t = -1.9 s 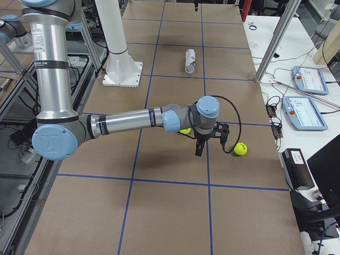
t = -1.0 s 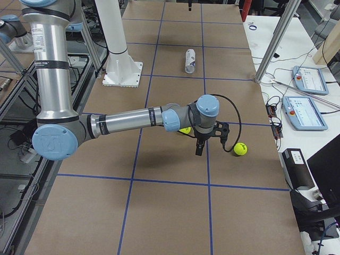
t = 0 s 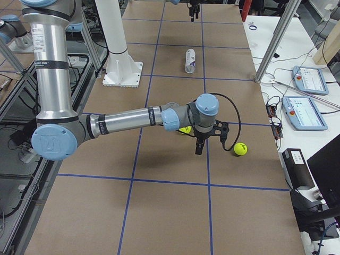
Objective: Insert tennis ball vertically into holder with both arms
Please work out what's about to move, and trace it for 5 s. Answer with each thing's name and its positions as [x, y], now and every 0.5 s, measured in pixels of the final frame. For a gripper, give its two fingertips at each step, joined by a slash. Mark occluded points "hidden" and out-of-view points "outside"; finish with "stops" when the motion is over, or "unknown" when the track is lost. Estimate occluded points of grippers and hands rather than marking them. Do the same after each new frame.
robot's left gripper: [197, 20]/[193, 22] [199, 36]/[191, 39] [198, 45]/[187, 48] [197, 53]/[186, 55] [196, 55]/[188, 57] [198, 58]/[186, 60] [196, 63]/[184, 64] [196, 65]/[184, 66] [196, 67]/[184, 68] [197, 68]/[185, 69] [196, 69]/[186, 70]
robot's right gripper: [201, 137]/[199, 152] [201, 135]/[198, 151] [200, 135]/[198, 151] [200, 135]/[197, 151] [200, 135]/[197, 151] [199, 135]/[196, 151] [197, 136]/[194, 152] stops

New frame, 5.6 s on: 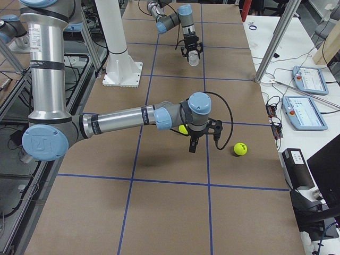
tennis ball can: [193, 55] [194, 56] [195, 58] [195, 60] [193, 61] [191, 63] [188, 64] stops
robot's left gripper: [199, 60]/[189, 62] [202, 53]/[192, 56] [206, 46]/[196, 50] [201, 49]/[192, 52] [195, 50]/[187, 53] stops
robot's right gripper: [196, 134]/[193, 150] [198, 131]/[195, 147] [200, 126]/[198, 142] [200, 120]/[199, 135] [201, 112]/[199, 127] [201, 110]/[199, 125] [200, 110]/[198, 125] [200, 111]/[198, 125] [198, 111]/[196, 126] [189, 116]/[189, 129] [183, 120]/[183, 131]

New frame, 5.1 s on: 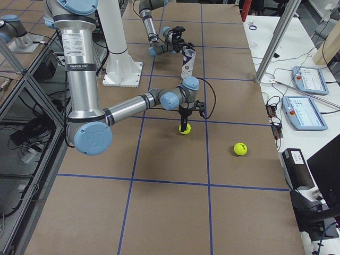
yellow tennis ball: [184, 128] [184, 128] [184, 128] [185, 125] [187, 119] [193, 101] [199, 81] [200, 67] [199, 51] [196, 49] [193, 50]
robot's right gripper: [182, 120]/[182, 131] [183, 121]/[183, 132] [185, 122]/[185, 133] [186, 124]/[186, 133] [187, 120]/[187, 127] [195, 99]/[193, 107] [202, 72]/[199, 80] [204, 53]/[200, 61] [201, 45]/[197, 53] [195, 43]/[192, 51] [192, 44]/[189, 52]

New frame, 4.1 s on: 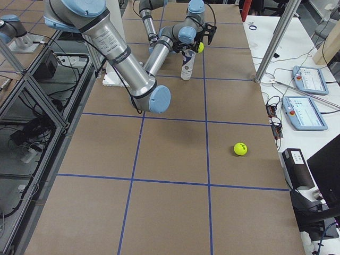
yellow tennis ball: [199, 47] [196, 49] [193, 51] [190, 53] [188, 60] [187, 67] [185, 74] stops
robot's right gripper: [200, 44]/[196, 52] [194, 43]/[191, 51] [192, 44]/[189, 52] [192, 43]/[187, 54] [192, 44]/[187, 55] [193, 48]/[188, 59] [207, 65]/[202, 77] [232, 110]/[229, 122] [249, 140]/[245, 153] [247, 141]/[242, 153] [244, 145]/[239, 157]

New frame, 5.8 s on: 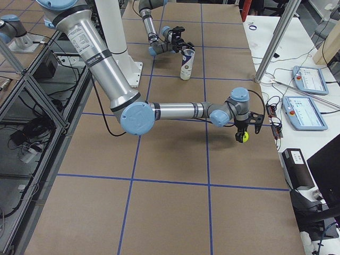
yellow tennis ball: [242, 137] [221, 103] [201, 70] [190, 53] [188, 50] [186, 48] [187, 50] [187, 53] [186, 61] [185, 67] hidden
robot's left gripper: [194, 52]/[185, 54] [193, 52]/[184, 55] [193, 53]/[183, 55] [192, 53]/[182, 56] [192, 53]/[182, 55] [192, 53]/[182, 55] [192, 53]/[182, 55] [192, 53]/[182, 55] [192, 53]/[182, 55] [190, 44]/[179, 46] [197, 34]/[189, 37]
robot's right gripper: [245, 135]/[241, 143] [224, 88]/[219, 95] [200, 60]/[194, 67] [191, 49]/[185, 56] [189, 47]/[183, 54] [190, 47]/[185, 54] [191, 47]/[186, 53] [192, 45]/[185, 54] [192, 45]/[185, 54] [196, 52]/[189, 62] [202, 72]/[197, 82]

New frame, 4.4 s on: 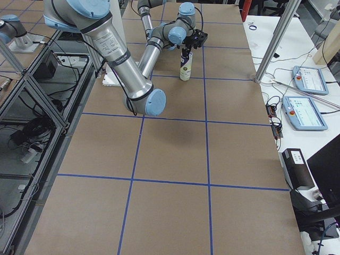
robot's left gripper: [191, 46]/[180, 48] [195, 35]/[185, 38] [211, 29]/[206, 34] [226, 21]/[224, 27] [224, 17]/[225, 21] [213, 11]/[213, 15] [200, 8]/[201, 13] [195, 7]/[197, 11] [189, 3]/[190, 8] [185, 0]/[185, 5] [186, 0]/[186, 5]
robot's right gripper: [195, 50]/[188, 59] [200, 67]/[195, 77] [207, 91]/[203, 102] [212, 108]/[209, 119] [215, 122]/[213, 136] [210, 137]/[208, 153] [195, 152]/[194, 170] [193, 155]/[193, 173] [196, 153]/[197, 170] stops

